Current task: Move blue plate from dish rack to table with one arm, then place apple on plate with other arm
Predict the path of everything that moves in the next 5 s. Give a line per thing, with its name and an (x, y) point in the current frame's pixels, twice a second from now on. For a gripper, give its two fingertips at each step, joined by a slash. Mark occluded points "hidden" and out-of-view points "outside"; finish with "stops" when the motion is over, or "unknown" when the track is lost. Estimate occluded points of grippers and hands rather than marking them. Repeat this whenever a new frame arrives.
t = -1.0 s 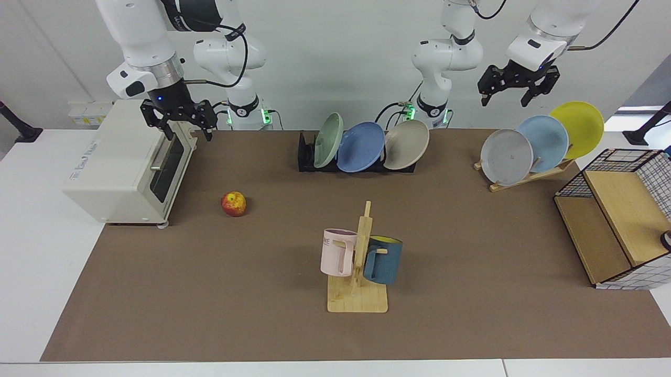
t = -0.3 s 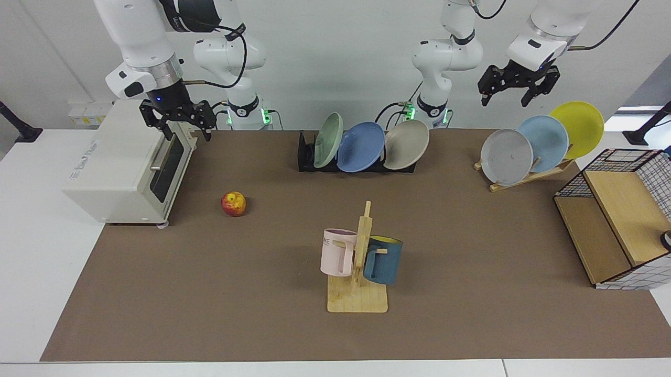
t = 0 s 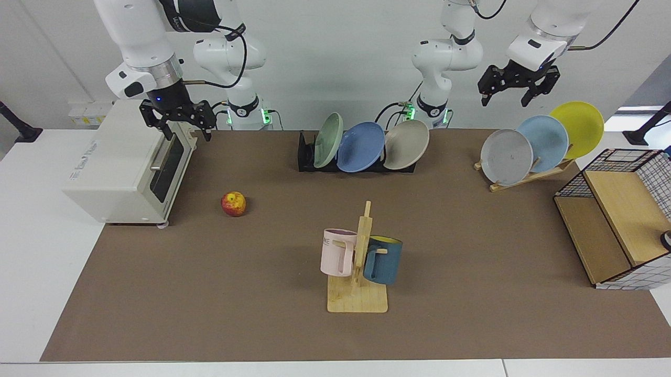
blue plate: (361, 147) (361, 147) (361, 147) (361, 147) (361, 147) (360, 147) (370, 141) (389, 156) (390, 184) (376, 197) (362, 197)
red-yellow apple: (234, 203) (234, 203) (234, 203) (234, 203) (234, 203) (234, 203) (234, 203) (234, 203) (233, 204) (227, 202) (221, 195)
left gripper: (169, 138)/(208, 139) (181, 163)/(218, 164) (192, 175)/(228, 176) (194, 177)/(230, 178) (200, 189)/(234, 190) (217, 201)/(248, 201) (220, 206)/(250, 205) (220, 206)/(250, 205) (218, 208)/(247, 207) (213, 205)/(242, 204) (207, 199)/(238, 198)
right gripper: (483, 105)/(523, 106) (483, 105)/(523, 106) (476, 106)/(516, 107) (377, 128)/(409, 133) (363, 146)/(390, 152) (371, 143)/(382, 145) (381, 135)/(389, 137) (405, 149)/(411, 148) (407, 180)/(412, 177) (394, 195)/(398, 192) (380, 196)/(383, 193)

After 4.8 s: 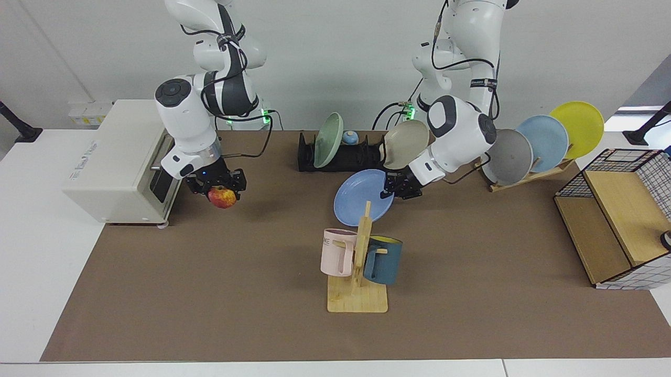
blue plate: (364, 197) (359, 198) (350, 203) stops
red-yellow apple: (222, 196) (220, 195) (231, 195) (294, 184) (338, 186) (349, 193) stops
left gripper: (208, 199)/(238, 198) (207, 198)/(237, 197) (216, 198)/(247, 197) (280, 188)/(309, 186) (325, 190)/(352, 189) (337, 197)/(362, 196) (336, 198)/(363, 198) (319, 196)/(352, 197) (261, 188)/(296, 189) (197, 157)/(235, 157) (176, 140)/(215, 141)
right gripper: (382, 196)/(385, 193) (377, 196)/(380, 193) (378, 194)/(404, 203) (416, 164)/(451, 171) (451, 134)/(490, 137) (463, 121)/(503, 124) (470, 121)/(510, 123) (477, 121)/(517, 120) stops

